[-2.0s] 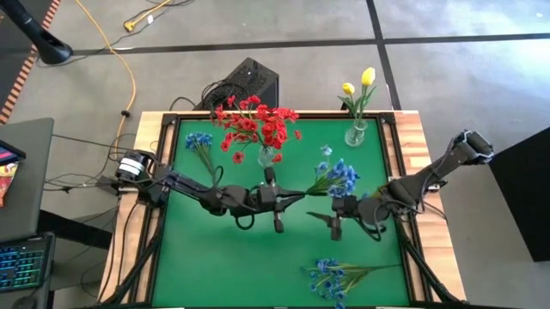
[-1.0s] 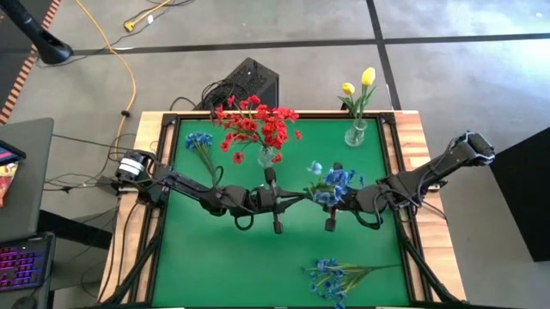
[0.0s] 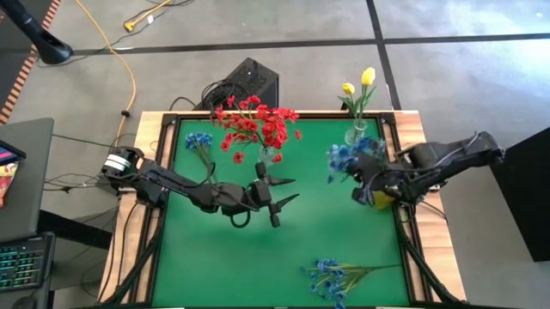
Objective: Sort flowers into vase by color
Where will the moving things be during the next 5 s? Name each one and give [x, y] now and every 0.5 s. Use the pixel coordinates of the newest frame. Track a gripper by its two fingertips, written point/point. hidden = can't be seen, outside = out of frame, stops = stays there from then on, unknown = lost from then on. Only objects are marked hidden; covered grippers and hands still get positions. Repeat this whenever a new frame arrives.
blue flower bunch: [354, 160] [378, 152] [398, 146] [403, 149] [400, 153] [400, 155] [401, 157] [398, 161] stops
robot's right gripper: [345, 172]/[345, 171] [384, 163]/[385, 162] [391, 170]/[392, 168] [396, 172]/[396, 171] [396, 174]/[396, 173] [395, 173]/[395, 171] [396, 173]/[396, 171] [396, 174]/[396, 172] [393, 179]/[393, 178] [393, 181]/[393, 177] [393, 189]/[396, 177]

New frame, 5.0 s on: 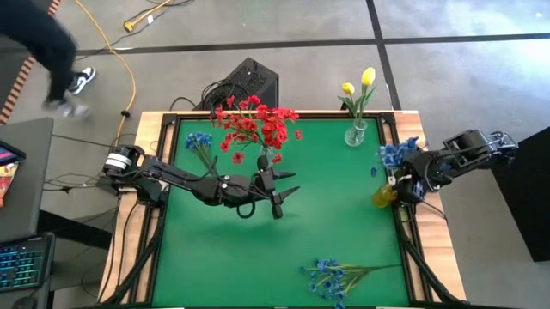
yellow glass vase: [384, 196] [388, 203] [388, 214] [388, 214] [388, 214] [388, 214] [386, 213] [381, 211] [377, 210] stops
robot's right gripper: [393, 189]/[396, 177] [395, 194]/[399, 182] [401, 202]/[402, 190] [407, 211]/[409, 201] [409, 216]/[412, 207] [392, 216]/[386, 210] [361, 148]/[366, 131] [373, 120]/[385, 110] [390, 114]/[391, 113] [389, 133]/[389, 133] [388, 140]/[388, 140]

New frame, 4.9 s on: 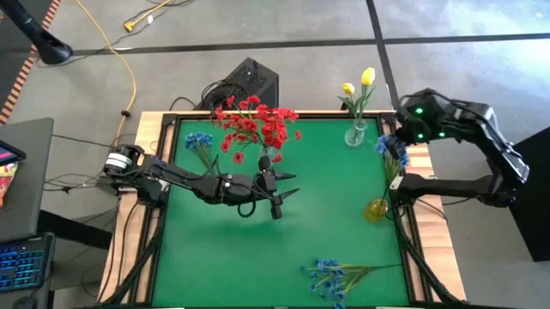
blue flower bunch: [391, 159] [388, 160] [385, 160] [385, 161] [387, 169] [390, 180] stops
robot's left gripper: [296, 177]/[299, 189] [296, 177]/[299, 189] [296, 177]/[299, 189] [296, 178]/[299, 190] [296, 180]/[298, 192] [296, 179]/[298, 190] [294, 193]/[296, 205] [244, 187]/[253, 194] [208, 181]/[218, 183] [208, 175]/[217, 175] [213, 172]/[222, 172]
robot's right gripper: [390, 139]/[390, 139] [402, 119]/[402, 119] [380, 118]/[380, 118] [380, 116]/[381, 116] [388, 131]/[388, 130] [390, 141]/[390, 141] [385, 124]/[385, 124] [379, 129]/[380, 129] [379, 134]/[380, 134] stops

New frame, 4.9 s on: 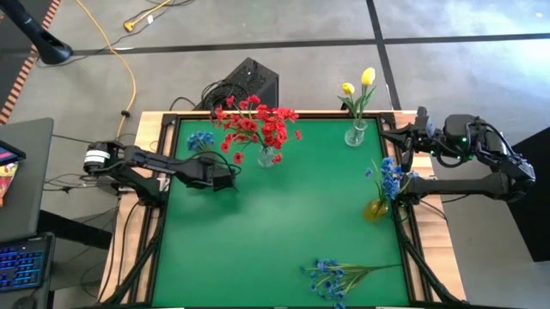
blue flower bunch: [207, 152] [207, 152] [206, 151] [227, 154] [240, 179] [251, 210] [298, 257] [327, 266] [366, 244] [391, 229] [384, 213]
robot's left gripper: [210, 174]/[219, 174] [217, 166]/[226, 165] [217, 171]/[226, 171] [226, 176]/[226, 176] [209, 171]/[209, 171] [223, 220]/[223, 220] [258, 251]/[258, 252] [300, 247]/[300, 248] [349, 232]/[349, 232] [377, 227]/[377, 227] [374, 216]/[374, 216]

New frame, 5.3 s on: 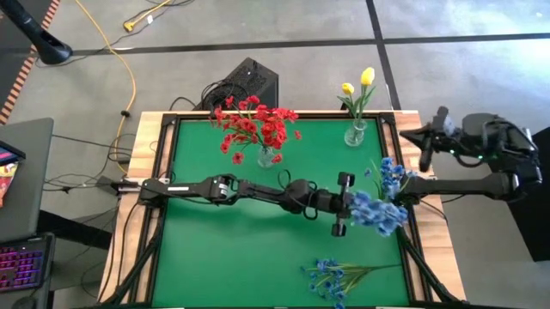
blue flower bunch: [376, 212] [386, 194] [396, 176] [407, 174] [406, 168] [406, 162] [406, 156] [414, 146] [427, 135] [431, 140] [437, 152]
robot's left gripper: [369, 213]/[369, 213] [366, 197]/[366, 197] [378, 192]/[378, 192] [382, 187]/[382, 187] [383, 181]/[383, 181] [383, 177]/[383, 177] [383, 175]/[383, 175] [382, 168]/[384, 177] [378, 174]/[378, 187] [361, 177]/[362, 187] [346, 180]/[347, 183]
robot's right gripper: [398, 134]/[398, 134] [387, 159]/[387, 158] [387, 167]/[387, 166] [392, 178]/[391, 176] [394, 182]/[389, 173] [387, 185]/[379, 169] [384, 180]/[380, 171] [383, 170]/[382, 169] [400, 163]/[399, 162] [405, 178]/[404, 176] [413, 185]/[413, 184]

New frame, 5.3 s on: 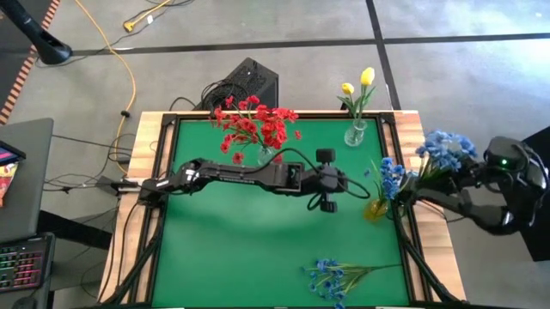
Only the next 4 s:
blue flower bunch: [390, 179] [390, 179] [387, 179] [388, 180] [387, 183] [384, 186] [381, 187] stops
blue flower bunch: [441, 159] [437, 169] [428, 172] [419, 173] [416, 175] [417, 176] [417, 177] [408, 180] [399, 183]
robot's right gripper: [416, 184]/[415, 183] [408, 186]/[408, 184] [399, 188]/[399, 186] [397, 189]/[397, 188] [396, 196]/[396, 194] [396, 195]/[396, 194] [396, 198]/[395, 191] [396, 200]/[393, 189] [394, 202]/[393, 193]

